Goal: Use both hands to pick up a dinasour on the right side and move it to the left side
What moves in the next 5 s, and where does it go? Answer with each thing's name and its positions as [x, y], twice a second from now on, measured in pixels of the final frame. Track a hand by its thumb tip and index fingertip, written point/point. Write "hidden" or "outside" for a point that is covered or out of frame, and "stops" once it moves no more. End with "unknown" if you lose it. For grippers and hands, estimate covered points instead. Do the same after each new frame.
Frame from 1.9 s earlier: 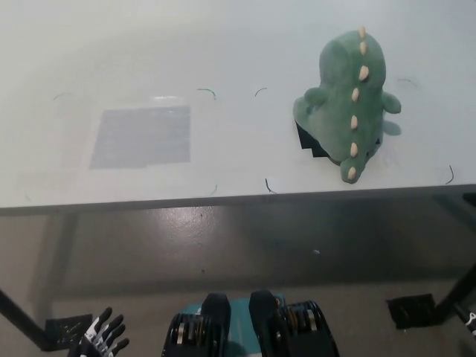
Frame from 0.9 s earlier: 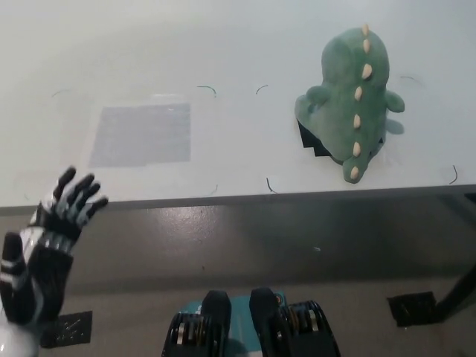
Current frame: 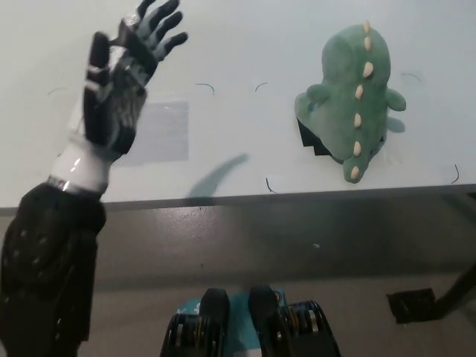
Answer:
green plush dinosaur: [351, 100] [351, 100] [351, 100] [351, 100] [351, 100] [351, 100] [351, 100] [351, 100] [347, 98] [341, 97] [339, 97]
left robot hand: [100, 35]/[155, 0] [181, 14]/[217, 0] [245, 0]/[266, 0] [289, 0]/[301, 1] [294, 0]/[300, 9] [295, 16]/[298, 36] [291, 57]/[293, 81] [288, 63]/[289, 86] [296, 67]/[298, 91] [298, 67]/[301, 92] [301, 68]/[304, 94]
right robot hand: outside [471, 65]/[475, 33] [465, 44]/[475, 13] [444, 40]/[472, 10] [439, 57]/[470, 27] [439, 74]/[469, 48] [422, 108]/[450, 83] [418, 116]/[447, 91] [377, 103]/[401, 80] [352, 101]/[378, 76] [343, 101]/[374, 74]

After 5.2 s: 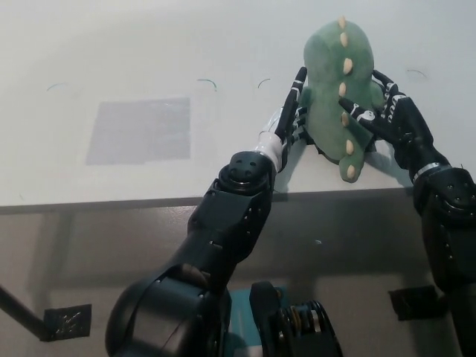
green plush dinosaur: [340, 97] [336, 96] [317, 95] [264, 100] [225, 107] [193, 115] [176, 114] [164, 110] [161, 110] [166, 113] [190, 116]
left robot hand: [303, 70]/[306, 95] [300, 69]/[303, 94] [280, 66]/[284, 91] [223, 78]/[230, 100] [179, 90]/[188, 111] [140, 100]/[152, 121] [118, 99]/[132, 122] [105, 96]/[121, 119] [103, 97]/[120, 120] [108, 102]/[125, 123] [88, 94]/[118, 102]
right robot hand: [341, 101]/[374, 73] [335, 102]/[370, 74] [309, 113]/[347, 74] [255, 119]/[293, 79] [218, 130]/[253, 85] [187, 145]/[222, 92] [170, 139]/[204, 91] [160, 132]/[194, 87] [157, 131]/[191, 85] [163, 133]/[196, 85] [207, 114]/[236, 58]

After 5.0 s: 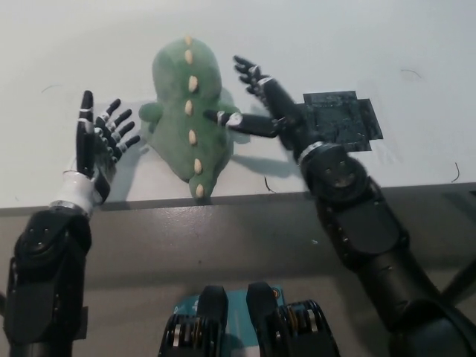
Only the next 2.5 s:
left robot hand: [88, 94]/[118, 102] [65, 88]/[101, 92] [38, 111]/[74, 109] [33, 166]/[71, 150] [57, 214]/[95, 187] [68, 258]/[108, 218]
right robot hand: [207, 114]/[236, 58] [242, 98]/[272, 49] [294, 106]/[325, 46] [357, 143]/[391, 80] [407, 197]/[440, 137] [462, 249]/[470, 196]

